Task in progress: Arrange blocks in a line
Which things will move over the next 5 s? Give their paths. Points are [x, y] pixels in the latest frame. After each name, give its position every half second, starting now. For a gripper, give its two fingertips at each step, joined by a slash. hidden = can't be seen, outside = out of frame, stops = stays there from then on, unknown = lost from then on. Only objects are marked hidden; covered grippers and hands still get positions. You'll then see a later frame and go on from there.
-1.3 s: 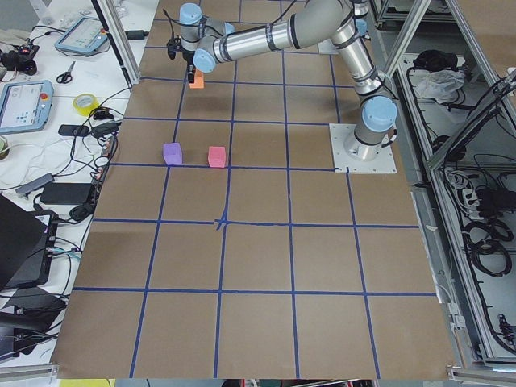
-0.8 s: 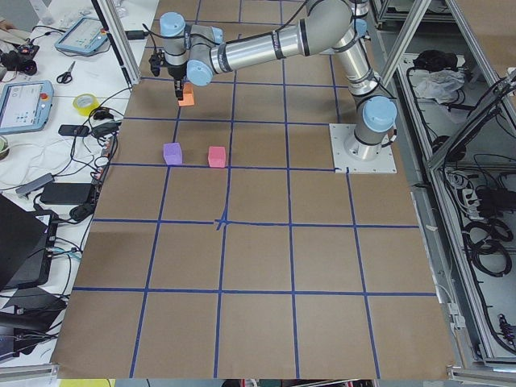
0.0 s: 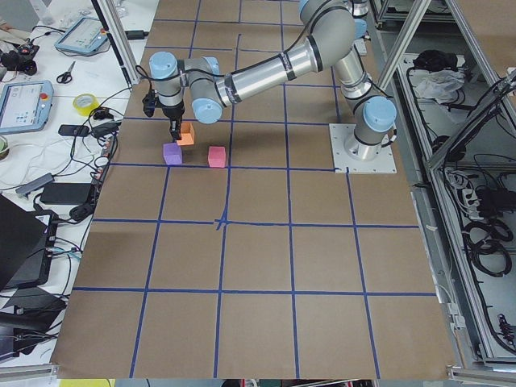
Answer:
orange block: [185, 134] [189, 140] [192, 145] [194, 151] [194, 152] stops
robot's left gripper: [179, 141]/[180, 131] [186, 151]/[187, 141] [187, 154]/[188, 144] [187, 156]/[189, 146] [186, 158]/[188, 148] [188, 159]/[190, 149] [190, 160]/[191, 150] [187, 161]/[190, 148] [184, 158]/[187, 145] [188, 143]/[191, 129] [206, 108]/[209, 94]

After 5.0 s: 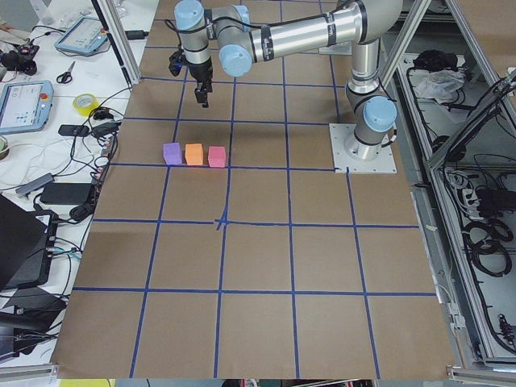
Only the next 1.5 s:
robot's left gripper: [207, 107]/[210, 93] [232, 72]/[235, 58] [247, 51]/[250, 37] [246, 48]/[250, 32]

